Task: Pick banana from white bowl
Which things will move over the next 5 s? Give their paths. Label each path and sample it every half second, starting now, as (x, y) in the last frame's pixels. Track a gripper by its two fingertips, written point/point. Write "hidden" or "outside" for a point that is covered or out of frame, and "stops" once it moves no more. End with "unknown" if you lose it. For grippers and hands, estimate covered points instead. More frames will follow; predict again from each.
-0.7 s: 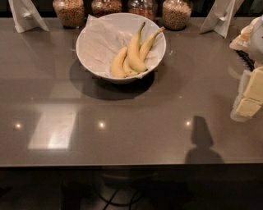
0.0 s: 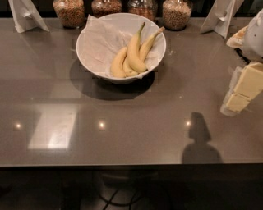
robot gripper: (229, 114)/(224, 110) (190, 95)/(186, 91) (167, 81)/(164, 77) (152, 72)/(149, 68) (132, 66)/(129, 61) (112, 59)/(111, 54) (111, 58)/(117, 50) (113, 61)/(126, 53) (118, 64)/(134, 56) (124, 68)/(141, 59) (128, 70)/(143, 61)

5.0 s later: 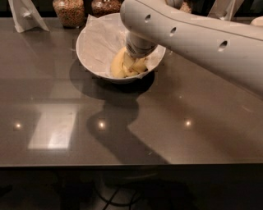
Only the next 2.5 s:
yellow banana: (135, 49) (135, 49) (135, 49) (134, 47) (135, 40) (137, 35)
robot gripper: (128, 70)/(143, 61) (128, 69)/(141, 62) (128, 68)/(140, 62) (129, 65)/(138, 59) (130, 59)/(140, 54) (132, 56)/(141, 50)

